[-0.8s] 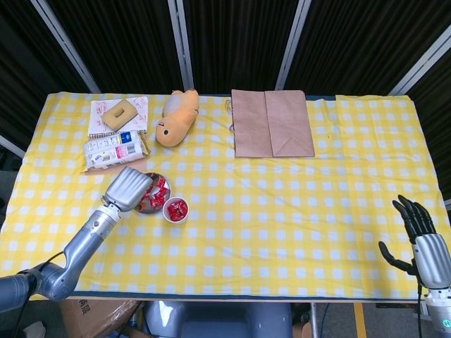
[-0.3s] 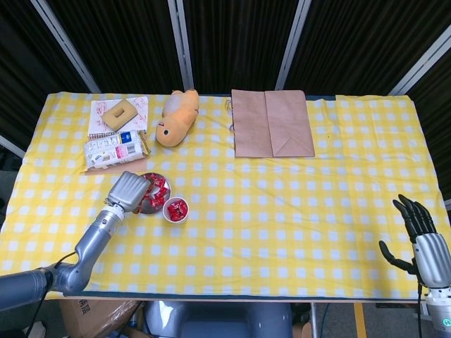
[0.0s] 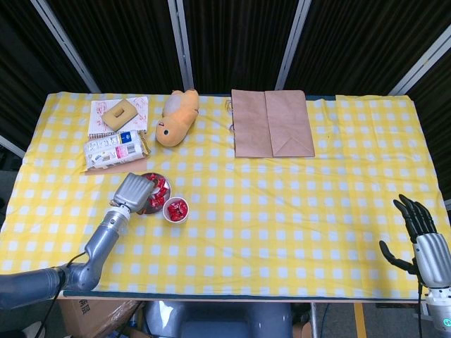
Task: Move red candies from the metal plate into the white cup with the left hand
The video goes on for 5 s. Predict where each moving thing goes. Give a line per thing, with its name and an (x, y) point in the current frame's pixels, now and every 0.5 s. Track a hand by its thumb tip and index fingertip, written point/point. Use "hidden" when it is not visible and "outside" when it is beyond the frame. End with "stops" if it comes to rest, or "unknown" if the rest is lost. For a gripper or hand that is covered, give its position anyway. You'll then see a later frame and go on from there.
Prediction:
red wrapped candy: (160, 193) (160, 193) (161, 194) (160, 195) (158, 196) (156, 196) (154, 194) (157, 191) (159, 183) (180, 192) (180, 199)
left robot hand: (142, 211)/(152, 193) (149, 210)/(159, 192) (154, 208)/(163, 192) (153, 208)/(161, 196) (153, 208)/(159, 198) (150, 207)/(156, 197) (147, 206)/(153, 196) (149, 203)/(155, 193) (151, 192)/(158, 180) (173, 208)/(180, 199) (174, 213)/(180, 204)

